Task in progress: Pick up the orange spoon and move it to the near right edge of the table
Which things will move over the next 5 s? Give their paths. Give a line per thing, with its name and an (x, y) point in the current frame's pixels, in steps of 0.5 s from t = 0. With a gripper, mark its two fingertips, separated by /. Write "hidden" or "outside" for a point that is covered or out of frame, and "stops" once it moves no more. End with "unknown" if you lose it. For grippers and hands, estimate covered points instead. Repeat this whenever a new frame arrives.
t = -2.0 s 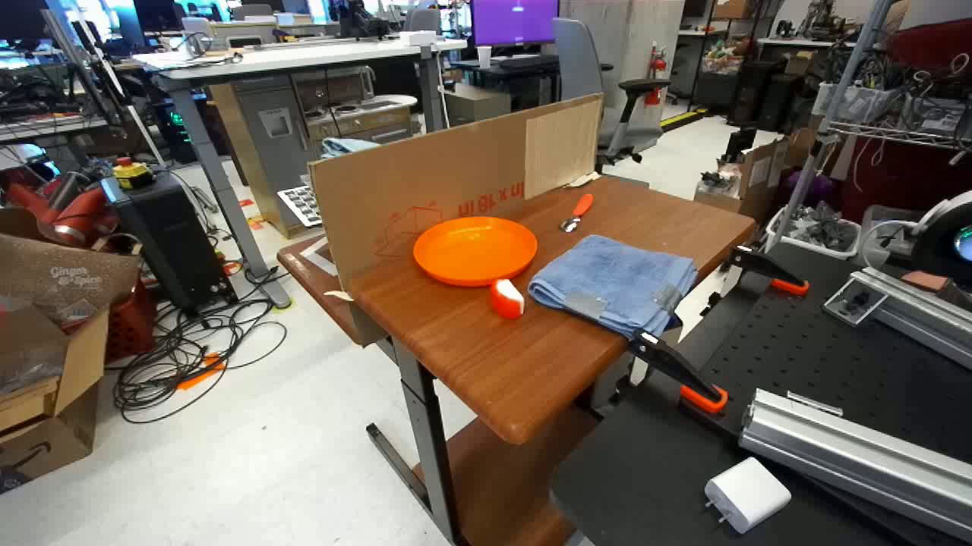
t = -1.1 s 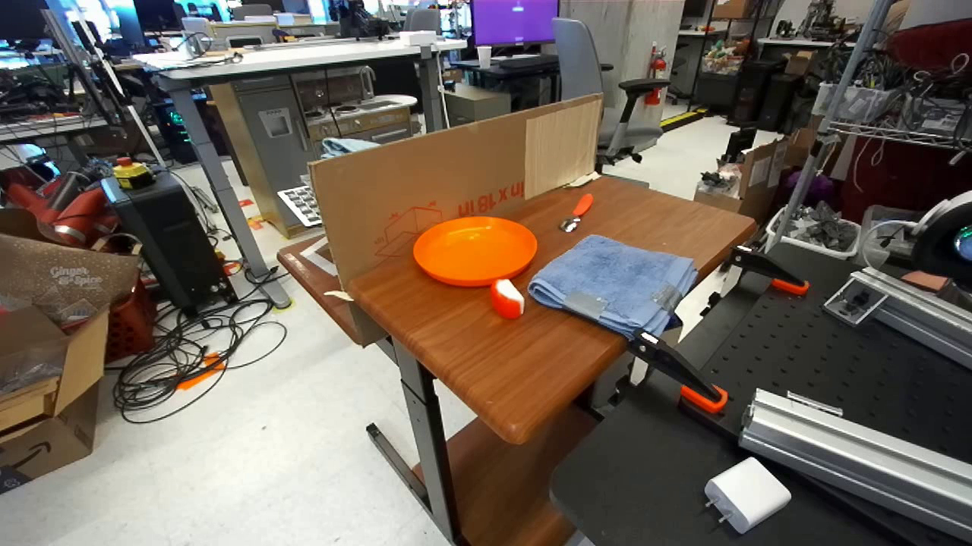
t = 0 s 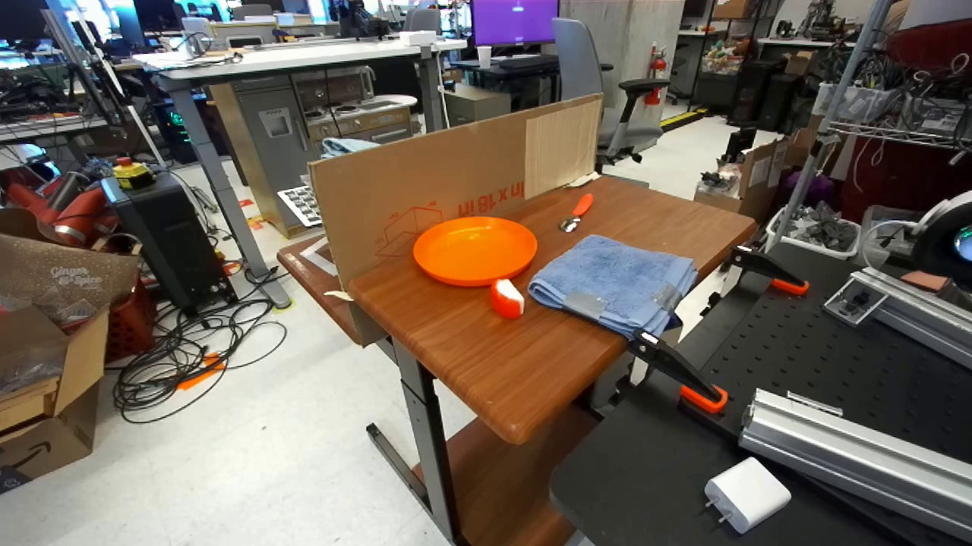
gripper: outside outside (694, 24)/(640, 7) (656, 76)/(604, 61) (641, 123)/(591, 111) (628, 163)/(580, 153) (616, 190)/(570, 180) (609, 205)/(564, 195) (595, 207)/(566, 201) (583, 204)/(572, 201) (582, 202)/(571, 199)

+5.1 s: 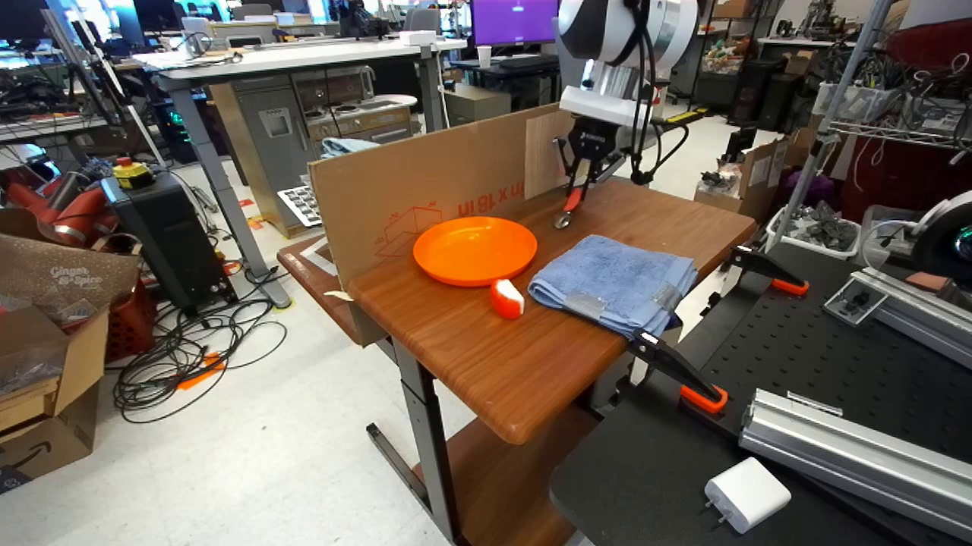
orange-handled spoon: (569, 208) (581, 200) (611, 223) (611, 223) (611, 223) (611, 223) (611, 223) (615, 219) (628, 209) (642, 199) (657, 190)
gripper: (581, 200)/(570, 197) (592, 184)/(580, 182) (635, 176)/(622, 174) (656, 171)/(631, 167) (662, 184)/(612, 172) (648, 205)/(598, 191) (644, 227)/(599, 215) (622, 225)/(603, 220) (614, 222)/(607, 220) (618, 206)/(611, 204) (677, 186)/(669, 186)

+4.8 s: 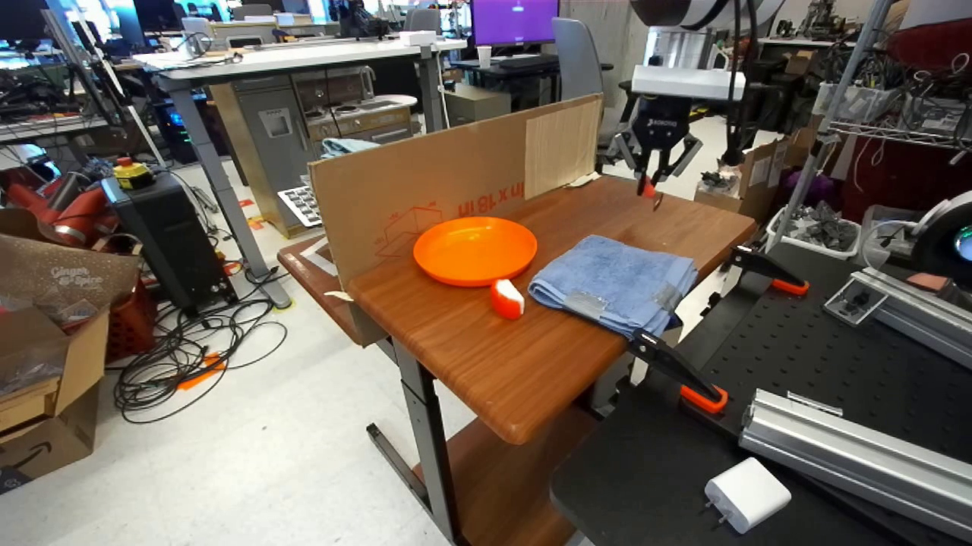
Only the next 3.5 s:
orange-handled spoon: (650, 193) (668, 185) (686, 178) (702, 172) (689, 187) (677, 199) (673, 203) (671, 206)
gripper: (648, 196)/(641, 195) (703, 164)/(696, 166) (696, 164)/(690, 166) (691, 175)/(687, 178) (682, 194)/(678, 196) (669, 200)/(664, 202) (672, 194)/(652, 205) (674, 184)/(643, 201)

